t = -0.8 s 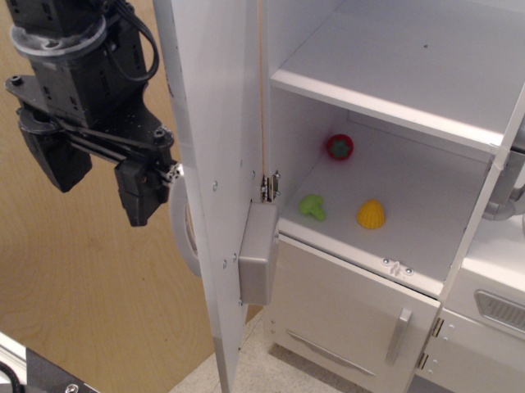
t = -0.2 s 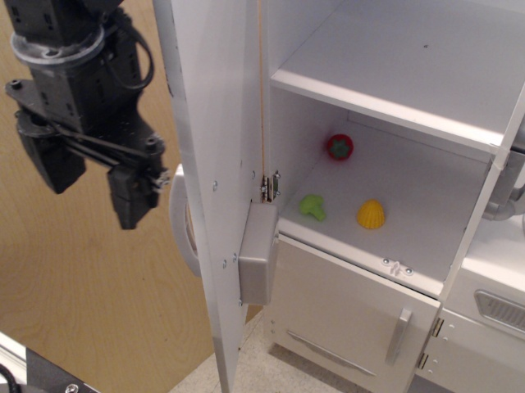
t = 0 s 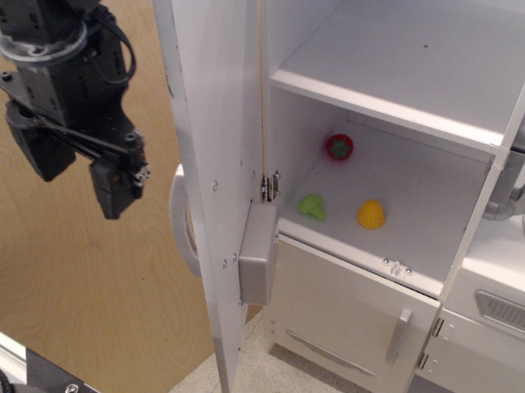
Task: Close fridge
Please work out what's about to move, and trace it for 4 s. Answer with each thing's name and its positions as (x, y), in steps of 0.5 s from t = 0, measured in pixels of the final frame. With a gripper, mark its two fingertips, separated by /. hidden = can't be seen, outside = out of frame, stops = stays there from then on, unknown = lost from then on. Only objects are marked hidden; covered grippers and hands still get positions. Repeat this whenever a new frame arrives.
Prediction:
white fridge door: (221, 164) (235, 167) (295, 162) (350, 154) (377, 143) stops
black robot gripper: (49, 179)/(111, 218) (98, 146)/(162, 178) (179, 121)/(249, 148) (251, 93)/(324, 113) (306, 63)/(379, 76) (334, 41)/(408, 47) (342, 31)/(415, 33) (346, 23)/(419, 23) (336, 33)/(409, 35)

